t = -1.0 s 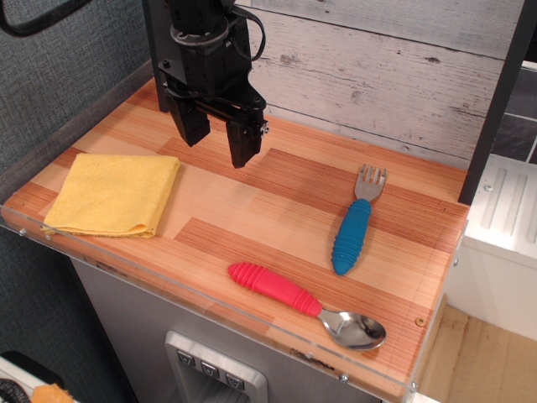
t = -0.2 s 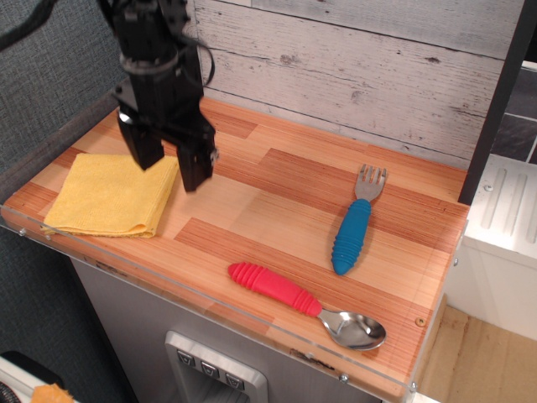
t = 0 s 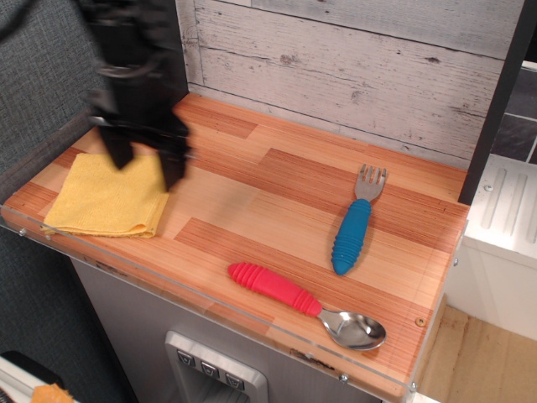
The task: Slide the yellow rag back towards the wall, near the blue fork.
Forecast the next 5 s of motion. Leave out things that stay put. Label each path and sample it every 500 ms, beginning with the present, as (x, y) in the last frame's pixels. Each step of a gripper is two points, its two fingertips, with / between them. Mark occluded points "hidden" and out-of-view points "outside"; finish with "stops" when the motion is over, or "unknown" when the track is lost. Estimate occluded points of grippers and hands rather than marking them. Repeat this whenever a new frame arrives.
yellow rag: (113, 195) (113, 195) (113, 195) (137, 183) (161, 171) (226, 166) (278, 156) (290, 153) stops
black robot gripper: (123, 166)/(170, 187) (102, 185)/(118, 191) (100, 208)/(108, 210) (125, 196)/(133, 198) (151, 183)/(159, 186) (215, 177)/(223, 180) (265, 168)/(273, 170) (276, 164)/(284, 166) (272, 159)/(287, 166) (259, 139)/(290, 154) (247, 118)/(293, 143)

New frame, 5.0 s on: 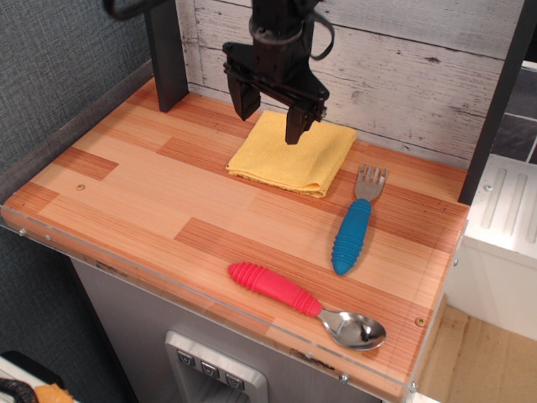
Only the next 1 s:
black robot gripper: (247, 118)/(293, 143) (214, 139)/(268, 160) (236, 170)/(299, 194)

